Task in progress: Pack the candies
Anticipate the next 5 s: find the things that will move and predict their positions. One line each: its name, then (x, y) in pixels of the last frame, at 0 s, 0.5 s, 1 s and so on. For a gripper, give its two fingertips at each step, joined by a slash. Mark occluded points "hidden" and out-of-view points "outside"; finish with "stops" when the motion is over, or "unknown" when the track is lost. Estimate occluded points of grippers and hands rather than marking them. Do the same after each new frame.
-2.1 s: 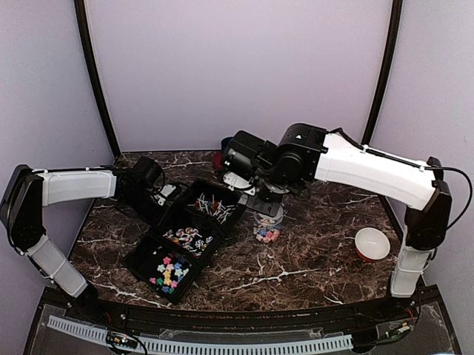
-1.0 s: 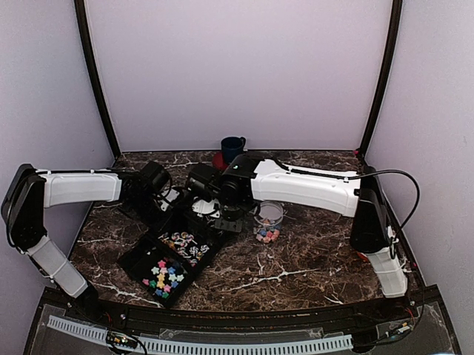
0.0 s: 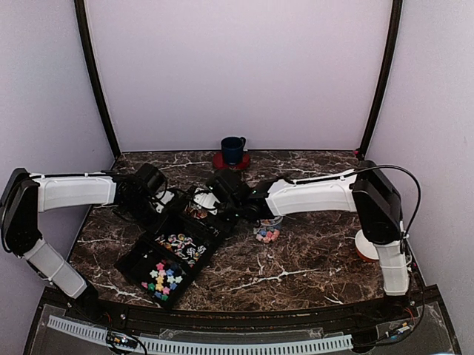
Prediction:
black three-compartment candy tray: (179, 243) (177, 244) (178, 242) (182, 240) (184, 239) (185, 237) stops
metal scoop: (199, 211) (201, 213) (203, 211) (208, 207) (210, 207) (214, 205) (224, 194) (234, 184) (259, 184) (281, 197) (290, 209)
robot's left gripper: (164, 230)/(166, 231) (163, 231)/(164, 232) (167, 229)/(168, 230) (168, 226)/(170, 227) (169, 225)/(171, 226) stops
robot's right gripper: (211, 217)/(212, 216) (214, 224)/(215, 222) (218, 221)/(219, 219) (224, 217)/(226, 215) (230, 218)/(231, 216) (233, 214)/(234, 212) (237, 209)/(238, 207) (247, 199)/(248, 197) (279, 196)/(281, 194) (300, 207)/(302, 205) (307, 215)/(308, 213)

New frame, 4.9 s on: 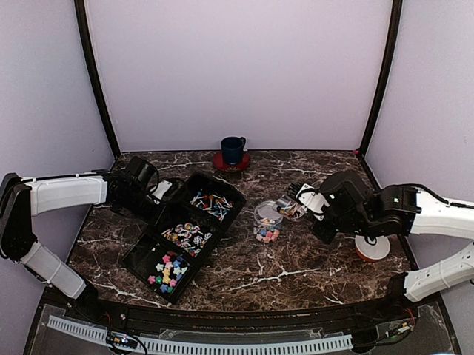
black three-compartment candy tray: (184, 234) (184, 234) (184, 234) (184, 234) (184, 233) (192, 243) (189, 246) (185, 249) (183, 248) (181, 247) (177, 245)
metal scoop: (290, 208) (291, 215) (289, 217) (287, 212) (253, 193) (240, 182) (234, 198) (228, 219) (221, 223) (218, 221) (215, 220)
robot's left gripper: (169, 221)/(171, 222) (169, 221)/(170, 222) (169, 221)/(170, 222) (168, 221)/(170, 222) (170, 219)/(172, 220) (182, 239)/(184, 239) (176, 236)/(178, 236) (173, 235)/(175, 236) (172, 232)/(174, 234) (169, 231)/(171, 233) (164, 229)/(166, 230)
robot's right gripper: (307, 215)/(308, 213) (308, 221)/(309, 219) (307, 221)/(308, 219) (306, 215)/(307, 213) (271, 195)/(272, 193) (259, 183)/(260, 180) (252, 215)/(253, 212) (248, 224)/(248, 221) (237, 225)/(237, 223) (234, 224)/(235, 222) (229, 223)/(230, 221)

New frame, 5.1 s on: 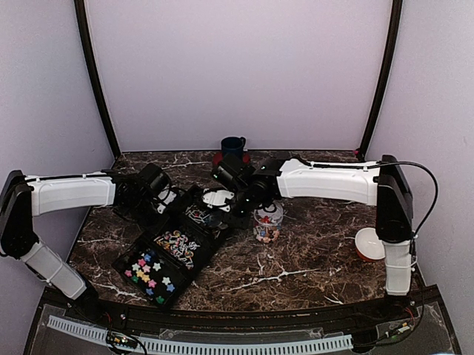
black three-compartment candy tray: (176, 245) (183, 251) (181, 255) (176, 250) (173, 249) (175, 249) (179, 246) (182, 245) stops
metal scoop: (214, 220) (218, 226) (208, 221) (202, 222) (202, 220) (206, 215) (212, 214) (217, 209) (229, 199) (259, 195) (281, 200)
robot's left gripper: (163, 230)/(165, 231) (170, 238)/(172, 239) (170, 242)/(172, 243) (165, 236)/(166, 237) (163, 235)/(165, 236) (165, 234)/(167, 235) (166, 232)/(168, 233) stops
robot's right gripper: (227, 222)/(228, 220) (229, 229)/(230, 227) (220, 225)/(221, 223) (216, 227)/(217, 225) (219, 228)/(221, 226) (224, 225)/(225, 223) (232, 226)/(234, 224) (235, 220)/(236, 217) (248, 210)/(249, 208) (281, 203)/(282, 201) (305, 213)/(307, 210)

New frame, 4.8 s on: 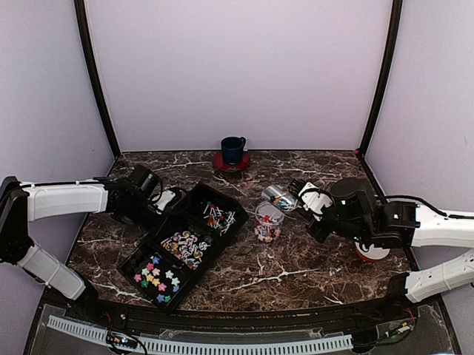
black three-compartment candy tray: (183, 245) (183, 245) (183, 245) (183, 245) (184, 245) (189, 248) (186, 255) (182, 262) stops
metal scoop: (280, 198) (283, 205) (286, 211) (289, 217) (284, 211) (268, 205) (246, 215) (242, 235) (230, 237) (220, 235) (206, 227)
robot's left gripper: (169, 230)/(171, 231) (169, 230)/(171, 232) (169, 230)/(171, 231) (169, 230)/(171, 231) (170, 231)/(171, 232) (181, 242)/(183, 242) (174, 247)/(176, 248) (172, 249)/(174, 250) (173, 248)/(174, 249) (172, 247)/(174, 248) (169, 247)/(171, 248)
robot's right gripper: (299, 209)/(300, 207) (308, 215)/(309, 213) (310, 222)/(311, 220) (308, 222)/(309, 219) (306, 211)/(307, 208) (286, 205)/(287, 202) (265, 221)/(266, 219) (258, 233)/(259, 231) (247, 235)/(248, 233) (234, 236)/(234, 233) (220, 232)/(220, 230)

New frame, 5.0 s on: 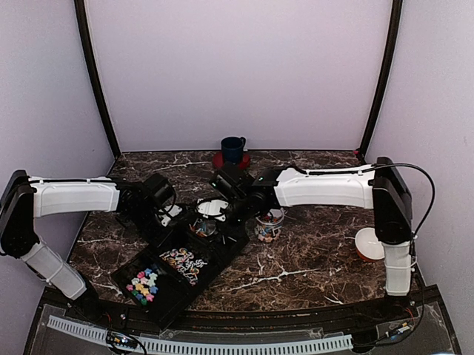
black three-compartment candy tray: (179, 263) (173, 256) (173, 252) (173, 253) (176, 254) (179, 253) (182, 253) (183, 251) stops
metal scoop: (205, 226) (200, 224) (202, 226) (201, 226) (209, 223) (217, 223) (223, 215) (241, 199) (271, 195) (292, 206) (293, 211)
robot's left gripper: (169, 247)/(170, 248) (162, 241)/(164, 242) (162, 237)/(164, 238) (164, 238)/(166, 239) (166, 240)/(167, 241) (167, 239)/(169, 240) (170, 239)/(172, 240) (170, 239)/(172, 240) (168, 235)/(170, 236) stops
robot's right gripper: (219, 232)/(220, 230) (213, 236)/(214, 234) (215, 236)/(216, 234) (218, 236)/(219, 234) (228, 234)/(229, 232) (236, 231)/(237, 229) (242, 226)/(243, 224) (261, 209)/(263, 207) (297, 204)/(299, 202) (313, 213)/(315, 210) (312, 219)/(313, 216)

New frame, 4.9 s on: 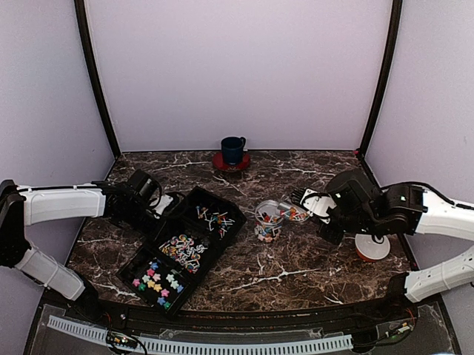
black three-compartment candy tray: (182, 248) (181, 247) (180, 246) (178, 244) (174, 232) (165, 206) (150, 193) (145, 191) (140, 190) stops
metal scoop: (293, 211) (290, 214) (290, 210) (290, 206) (285, 195) (296, 179) (299, 173) (306, 170) (314, 167) (329, 158) (330, 163)
robot's left gripper: (167, 235)/(169, 236) (167, 235)/(169, 236) (166, 234)/(168, 235) (163, 232)/(165, 233) (157, 224)/(159, 224) (150, 200)/(152, 200) (133, 191)/(135, 191) (120, 185)/(131, 185) (111, 181)/(125, 181) (131, 154)/(152, 156) (164, 184)/(189, 191)
robot's right gripper: (313, 218)/(314, 215) (310, 219)/(311, 216) (313, 216)/(314, 213) (310, 209)/(311, 206) (304, 201)/(305, 199) (314, 189)/(316, 187) (317, 184)/(319, 182) (323, 182)/(324, 180) (327, 177)/(329, 176) (336, 165)/(338, 165) (338, 167)/(339, 167)

